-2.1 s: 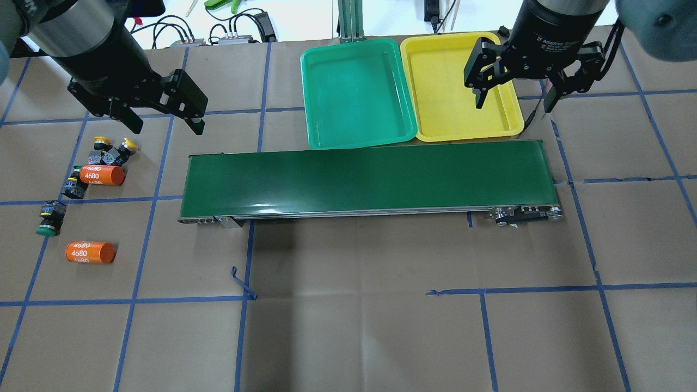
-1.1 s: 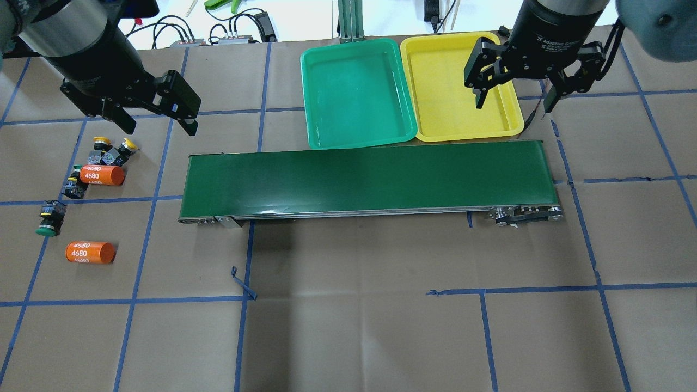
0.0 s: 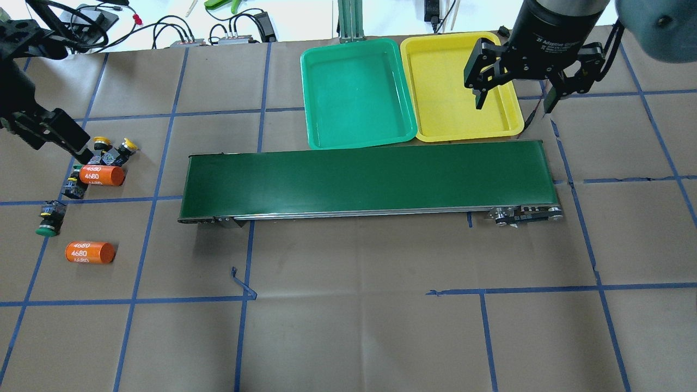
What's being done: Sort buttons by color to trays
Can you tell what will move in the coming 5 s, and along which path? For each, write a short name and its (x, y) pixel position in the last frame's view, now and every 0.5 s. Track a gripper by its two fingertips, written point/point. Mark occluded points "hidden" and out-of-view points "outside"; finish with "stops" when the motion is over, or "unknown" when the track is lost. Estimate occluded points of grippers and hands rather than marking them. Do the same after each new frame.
orange 4680 cylinder: (90, 253) (90, 253) (90, 253) (90, 253) (91, 252) (91, 251) (100, 229) (128, 180) (163, 164) (202, 172) (238, 180)
robot's left gripper: (38, 152)/(76, 168) (39, 175)/(54, 203) (56, 209)/(55, 246) (74, 232)/(64, 270) (94, 235)/(80, 270) (98, 244)/(91, 265) (105, 221)/(98, 240) (130, 172)/(126, 191) (180, 158)/(179, 177) (225, 165)/(224, 184) (241, 175)/(239, 193)

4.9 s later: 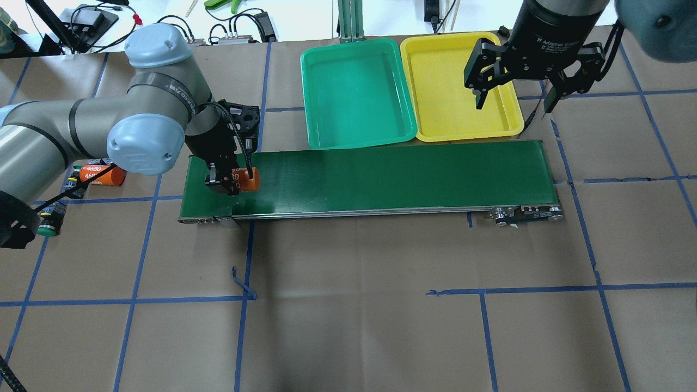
orange 4680 cylinder: (237, 180) (240, 179) (259, 180) (282, 179) (305, 179) (325, 178) (343, 177) (369, 176) (397, 175) (419, 174) (438, 173)
yellow push button: hidden hidden hidden hidden (122, 152) (122, 152) (122, 152) (120, 151) (126, 143) (170, 138) (206, 166)
robot's left gripper: (241, 175)/(239, 194) (239, 171)/(237, 191) (205, 156)/(204, 190) (144, 145)/(149, 177) (107, 133)/(118, 160) (106, 127)/(119, 152) (117, 137)/(129, 159) (124, 148)/(131, 161) (126, 142)/(130, 150) (184, 136)/(185, 147) (224, 172)/(222, 183)
robot's right gripper: (481, 104)/(543, 108) (482, 104)/(544, 108) (484, 104)/(546, 105) (485, 113)/(543, 102) (494, 136)/(533, 105) (504, 151)/(514, 108) (503, 155)/(499, 110) (507, 151)/(502, 105) (504, 147)/(498, 102) (491, 150)/(487, 105) (492, 160)/(486, 116)

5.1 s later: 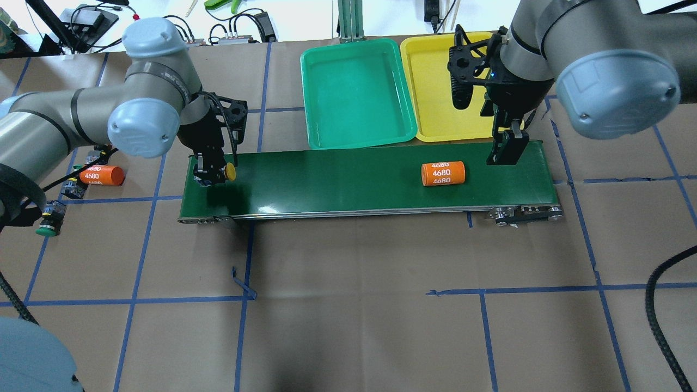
orange 4680 cylinder: (443, 173) (468, 172) (495, 171) (522, 169) (547, 169) (575, 174) (599, 181) hidden hidden hidden hidden
yellow push button: (215, 173) (229, 190) (254, 190) (279, 189) (303, 188) (322, 187) (342, 186) (366, 185) (391, 184) (414, 183) (440, 174)
orange 4680 cylinder: (102, 174) (102, 174) (102, 174) (102, 174) (102, 174) (102, 174) (117, 172) (159, 167) (200, 161) (226, 174) (244, 177)
robot's left gripper: (228, 180)/(226, 191) (230, 176)/(226, 199) (177, 148)/(174, 180) (132, 150)/(121, 182) (109, 156)/(93, 187) (113, 161)/(98, 190) (115, 170)/(106, 186) (134, 154)/(126, 171) (204, 156)/(198, 173) (233, 174)/(227, 192) (198, 153)/(192, 185)
robot's right gripper: (492, 163)/(487, 119) (490, 165)/(489, 121) (492, 168)/(487, 125) (488, 167)/(480, 125) (486, 168)/(478, 126) (466, 172)/(458, 132) (432, 180)/(426, 142) (404, 184)/(401, 148) (399, 193)/(398, 158) (408, 199)/(405, 166) (426, 187)/(424, 167)

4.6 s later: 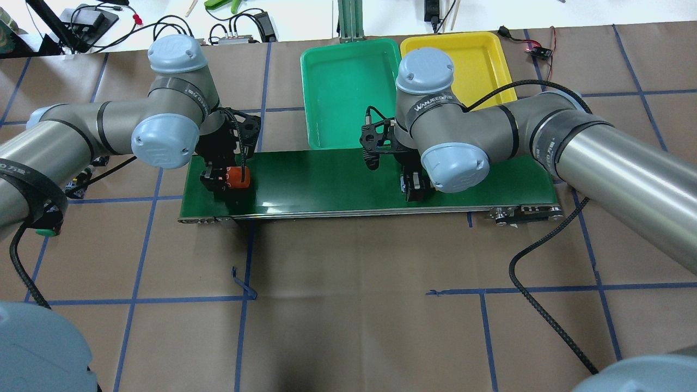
yellow push button: (418, 183) (445, 172) (471, 156) (490, 121) (469, 85) (458, 88) (454, 96) (454, 96) hidden hidden (454, 96)
orange 4680 cylinder: (230, 177) (248, 177) (266, 176) (288, 175) (312, 174) (332, 173) (357, 172) (379, 171) (403, 170) (427, 169) (455, 168)
green push button: (50, 218) (50, 218) (50, 218) (50, 218) (50, 218) (48, 217) (48, 211) (80, 186) (149, 163) (203, 169) (244, 176)
robot's left gripper: (232, 173)/(226, 192) (183, 149)/(179, 182) (102, 158)/(108, 189) (52, 171)/(75, 192) (38, 197)/(69, 207) (48, 210)/(68, 214) (53, 202)/(64, 206) (102, 169)/(110, 177) (181, 154)/(184, 166) (235, 169)/(236, 181) (235, 156)/(237, 182)
robot's right gripper: (411, 198)/(407, 167) (432, 182)/(430, 167) (467, 166)/(464, 150) (479, 121)/(476, 105) (459, 91)/(455, 78) (449, 94)/(445, 80) (457, 88)/(449, 57) (469, 102)/(464, 66) (471, 159)/(468, 119) (468, 163)/(464, 121) (476, 153)/(472, 109)

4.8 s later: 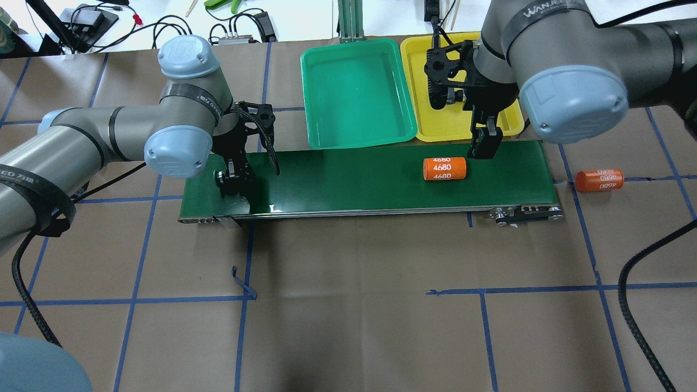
orange 4680 cylinder: (599, 181) (599, 181) (599, 181) (599, 181) (599, 181) (599, 181) (609, 188) (614, 200) (617, 209) stops
orange 4680 cylinder: (444, 169) (468, 168) (492, 166) (516, 166) (540, 169) (564, 171) (576, 158) stops
green push button: (234, 176) (256, 176) (279, 175) (301, 174) (323, 173) (345, 172) (369, 171) (389, 170) (413, 170) (435, 169) (459, 162)
green push button: hidden hidden hidden (76, 182) (76, 182) (76, 182) (71, 175) (107, 150) (187, 156) (244, 178) (262, 182)
robot's left gripper: (244, 169)/(244, 183) (199, 145)/(206, 177) (108, 157)/(125, 183) (64, 173)/(90, 189) (59, 173)/(86, 184) (71, 184)/(88, 191) (72, 179)/(81, 183) (110, 152)/(118, 160) (203, 156)/(207, 167) (241, 178)/(242, 189) (230, 161)/(233, 189)
robot's right gripper: (472, 155)/(468, 111) (478, 157)/(474, 114) (475, 168)/(470, 126) (471, 176)/(466, 135) (468, 173)/(463, 132) (460, 172)/(456, 132) (451, 169)/(447, 130) (429, 170)/(425, 133) (424, 183)/(419, 148) (432, 186)/(425, 152) (455, 169)/(452, 154)

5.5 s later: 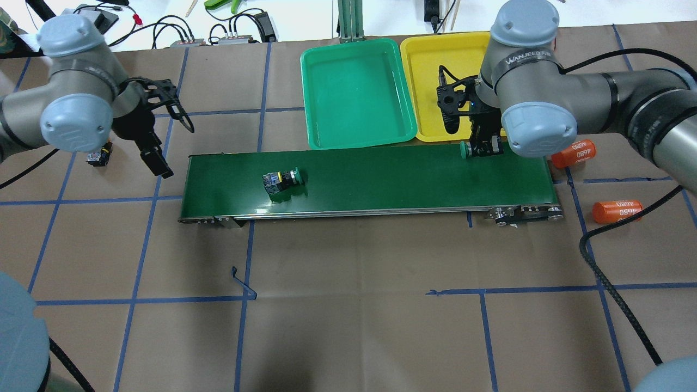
green push button: (480, 148) (465, 104) (412, 79) (382, 85) (375, 102) stops
green push button: (282, 181) (305, 180) (326, 178) (342, 177) (372, 177) (393, 176) (410, 175) (436, 174) (462, 169) (484, 161) (496, 136)
yellow push button: (99, 150) (99, 150) (99, 150) (99, 150) (96, 148) (94, 143) (110, 145) (172, 154) (219, 164) (239, 174) (259, 179)
robot's left gripper: (158, 149)/(170, 177) (96, 148)/(116, 170) (73, 145)/(102, 158) (81, 152)/(112, 161) (91, 154)/(105, 158) (89, 147)/(101, 152) (123, 149)/(131, 159) (187, 150)/(189, 164) (219, 168)/(216, 183) (227, 172)/(223, 191) (214, 152)/(216, 186)
robot's right gripper: (477, 153)/(474, 141) (471, 105)/(469, 92) (403, 81)/(402, 70) (369, 97)/(370, 81) (374, 103)/(375, 72) (414, 124)/(412, 90) (441, 153)/(432, 118) (457, 169)/(447, 135) (465, 182)/(457, 147) (486, 172)/(482, 158) (501, 147)/(499, 134)

